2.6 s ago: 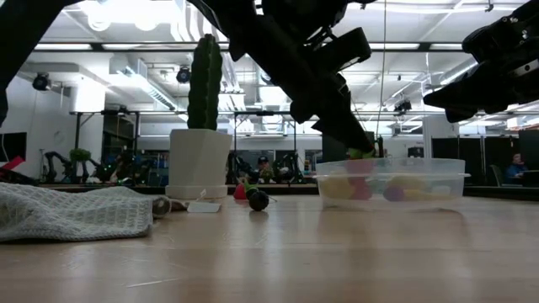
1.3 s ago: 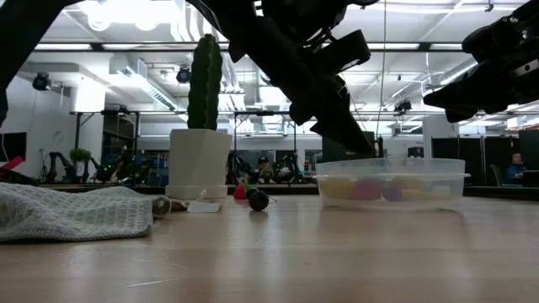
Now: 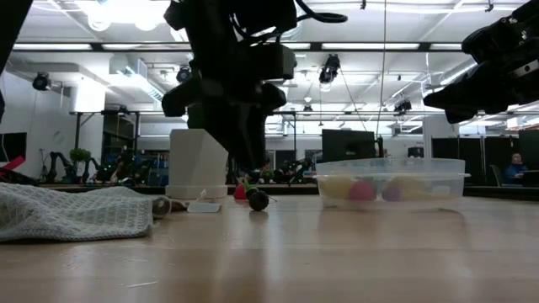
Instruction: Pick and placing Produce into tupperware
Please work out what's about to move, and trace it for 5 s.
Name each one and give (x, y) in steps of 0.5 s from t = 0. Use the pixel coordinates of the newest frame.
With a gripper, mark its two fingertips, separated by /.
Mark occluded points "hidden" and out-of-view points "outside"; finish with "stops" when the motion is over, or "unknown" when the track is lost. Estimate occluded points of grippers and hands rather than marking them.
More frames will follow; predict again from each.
blackberry: (259, 200) (259, 200) (259, 200) (259, 200) (258, 200) (258, 200) (282, 164) (323, 124) (352, 126) (369, 152) (376, 152)
robot's left gripper: (269, 159)/(262, 162) (273, 166)/(257, 175) (282, 178)/(264, 190) (282, 196)/(264, 209) (280, 198)/(264, 209) (275, 201)/(269, 206) (296, 156)/(292, 160) (335, 111)/(331, 115) (358, 98)/(356, 103) (378, 137)/(376, 143) (386, 137)/(383, 145)

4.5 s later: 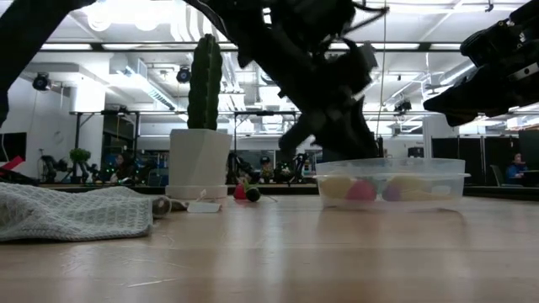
blackberry: (369, 152) (376, 152) (376, 153) (403, 168) (430, 183) (440, 189) stops
purple grape: (392, 194) (392, 194) (392, 194) (415, 195) (439, 196) (447, 197) stops
robot's left gripper: (378, 137)/(376, 143) (386, 137)/(383, 145) (386, 137)/(384, 145) (388, 130)/(383, 146) (337, 99)/(334, 110) (283, 139)/(280, 142) (265, 166)/(260, 173) (269, 181)/(264, 189) (263, 193)/(257, 202) (266, 192)/(259, 201) (266, 195)/(263, 199)

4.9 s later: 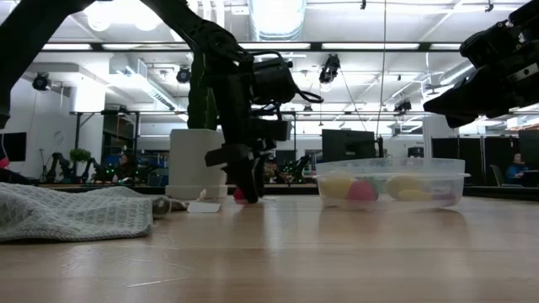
dark cherry with stem: (252, 194) (251, 194) (251, 194) (256, 186) (240, 135) (157, 72) (110, 95) (103, 142) hidden hidden hidden
robot's left gripper: (267, 194)/(263, 199) (261, 200)/(261, 200) (261, 199)/(261, 200) (264, 198)/(264, 198) (260, 129)/(260, 129) (162, 72)/(159, 72) (117, 101)/(113, 105) (119, 153)/(113, 161) (121, 145)/(118, 157) (126, 136)/(127, 145) (117, 134)/(117, 139)

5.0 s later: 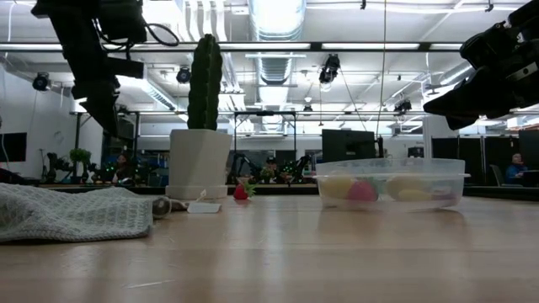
blueberry: hidden hidden hidden hidden hidden hidden hidden hidden hidden (105, 161) (106, 133)
robot's left gripper: (117, 134)/(117, 139) (116, 160)/(117, 162) (112, 182)/(114, 186) (121, 186)/(126, 190) (123, 195)/(128, 199) (121, 198)/(125, 202) (123, 202)/(125, 205) (121, 203)/(121, 204) (115, 201)/(115, 201) (112, 183)/(112, 183) (111, 140)/(111, 140)

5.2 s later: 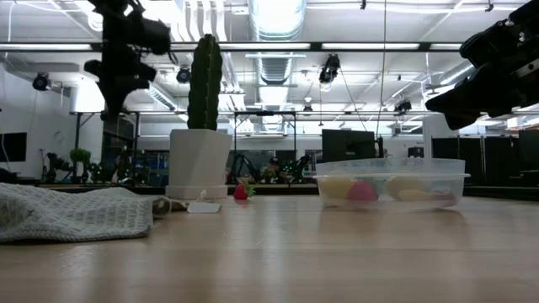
blueberry: (106, 116) (115, 94) (123, 72) (185, 51) (259, 31) (331, 62) (349, 110) (367, 158) (367, 158) (376, 166) (413, 196)
robot's left gripper: (112, 124)/(112, 124) (111, 93)/(111, 93) (121, 76)/(121, 76) (176, 30)/(176, 30) (258, 18)/(258, 18) (330, 39)/(330, 39) (371, 89)/(371, 89) (381, 131)/(381, 131) (381, 131)/(381, 131) stops

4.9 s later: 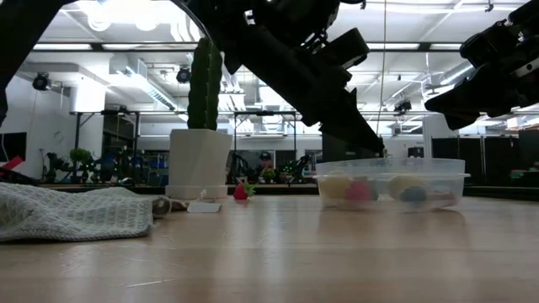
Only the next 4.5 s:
robot's left gripper: (381, 130)/(385, 131) (369, 100)/(373, 100) (308, 68)/(309, 68) (276, 119)/(277, 122) (270, 135)/(271, 140) (268, 151)/(269, 156) (263, 172)/(264, 178) (261, 181)/(261, 187) (260, 188)/(260, 194) (260, 189)/(259, 191)
robot's right gripper: (426, 107)/(426, 107) (427, 107)/(426, 107) (427, 109)/(427, 109) (427, 109)/(427, 109) (427, 110)/(427, 110) (427, 113)/(427, 113) (428, 118)/(428, 118) stops

